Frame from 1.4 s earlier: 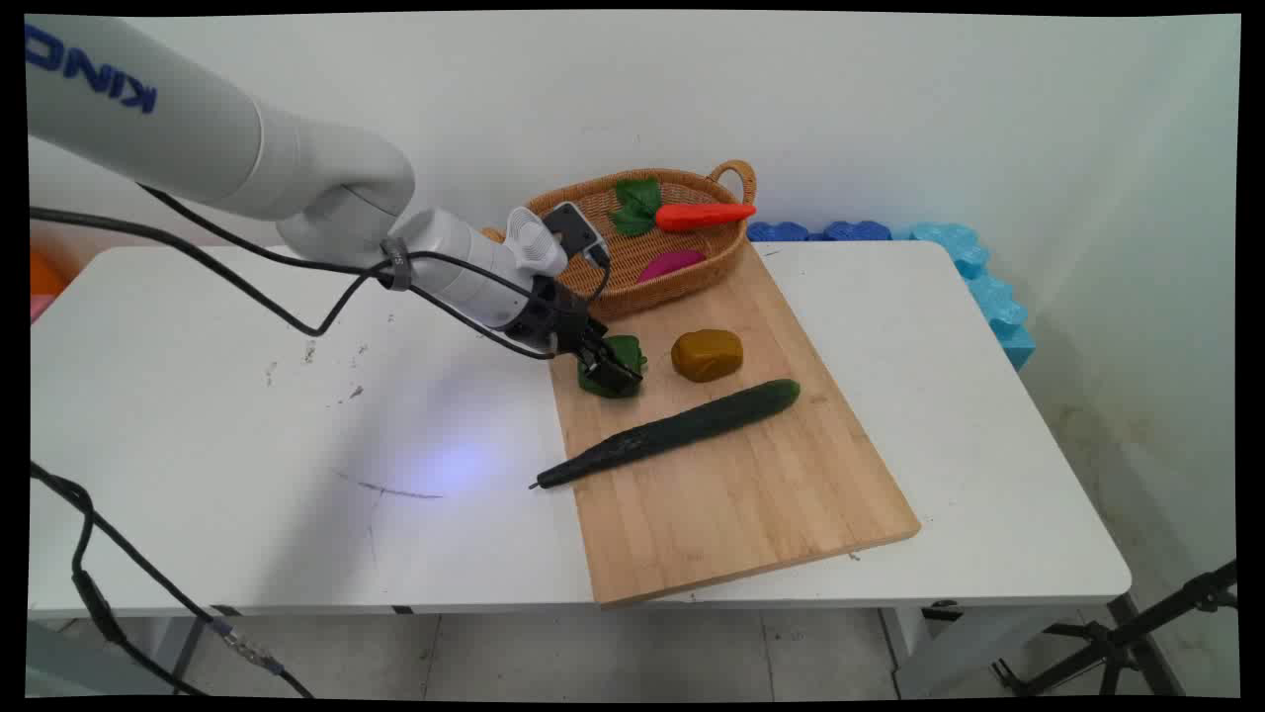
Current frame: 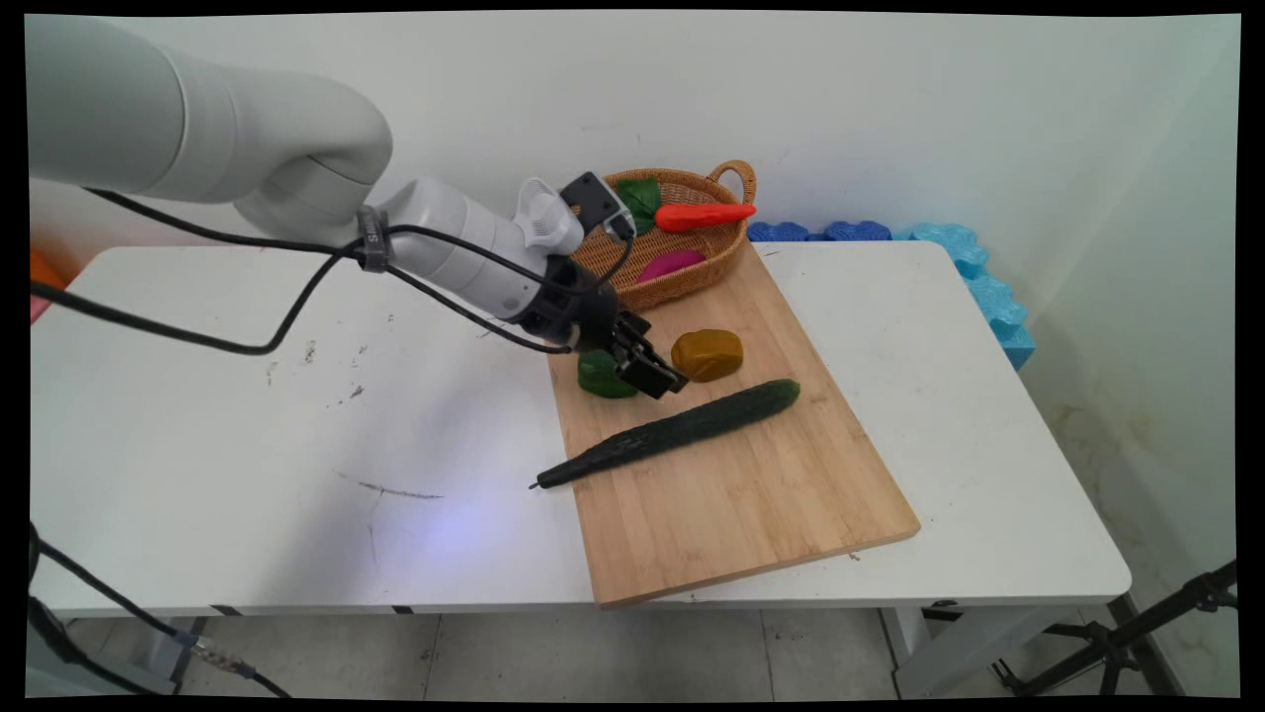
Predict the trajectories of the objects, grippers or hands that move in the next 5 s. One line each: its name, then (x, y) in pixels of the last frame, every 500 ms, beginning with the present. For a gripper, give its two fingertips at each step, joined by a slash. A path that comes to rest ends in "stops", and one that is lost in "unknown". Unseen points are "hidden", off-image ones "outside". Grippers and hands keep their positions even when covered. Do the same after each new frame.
dark green cucumber: (672, 431) (672, 431) (672, 431) (672, 431) (674, 431) (686, 422) (698, 394) (676, 345) (652, 295) (623, 236) (593, 200)
black robot gripper: (664, 396)/(686, 382) (677, 421)/(697, 405) (670, 447)/(688, 429) (677, 464)/(699, 444) (675, 456)/(692, 433) (684, 446)/(696, 422) (695, 418)/(707, 394) (670, 366)/(684, 345) (646, 314)/(658, 294) (617, 254)/(627, 234) (587, 218)/(600, 198)

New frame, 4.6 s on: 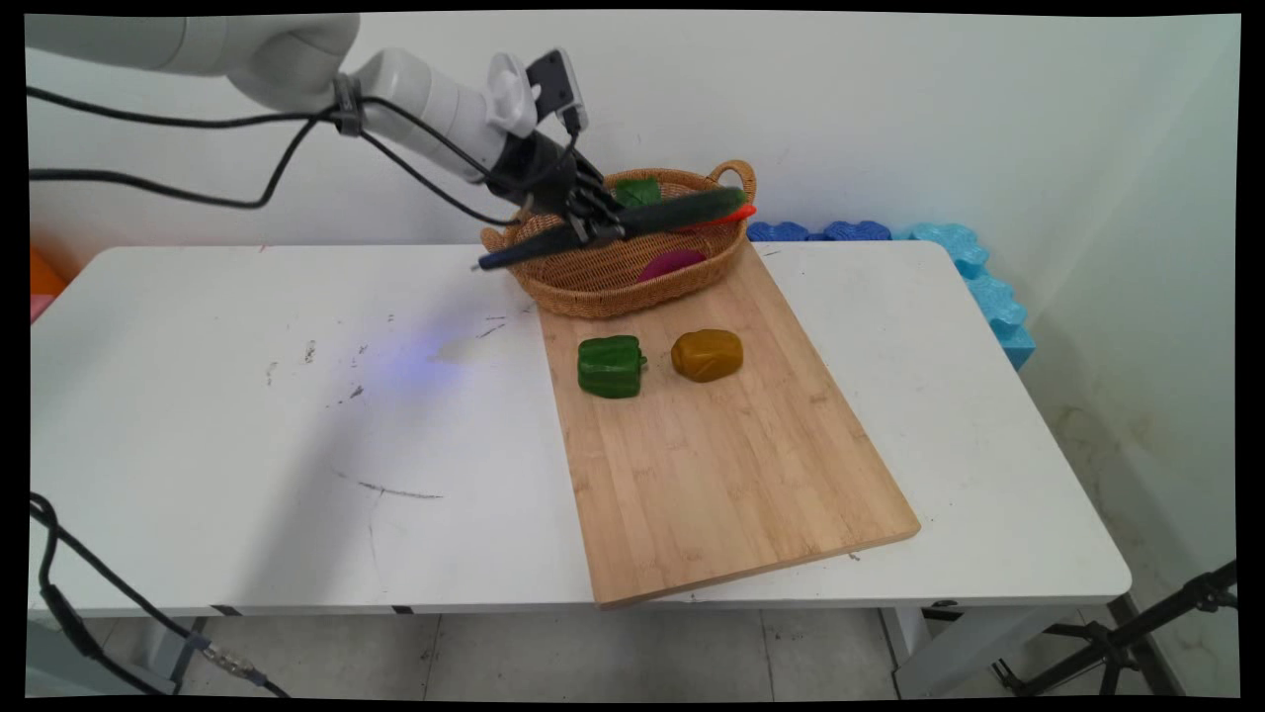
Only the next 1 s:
dark green cucumber: (617, 223) (588, 196) (571, 206)
black robot gripper: (611, 241)/(621, 222) (582, 214)/(596, 194) (565, 222)/(579, 202)

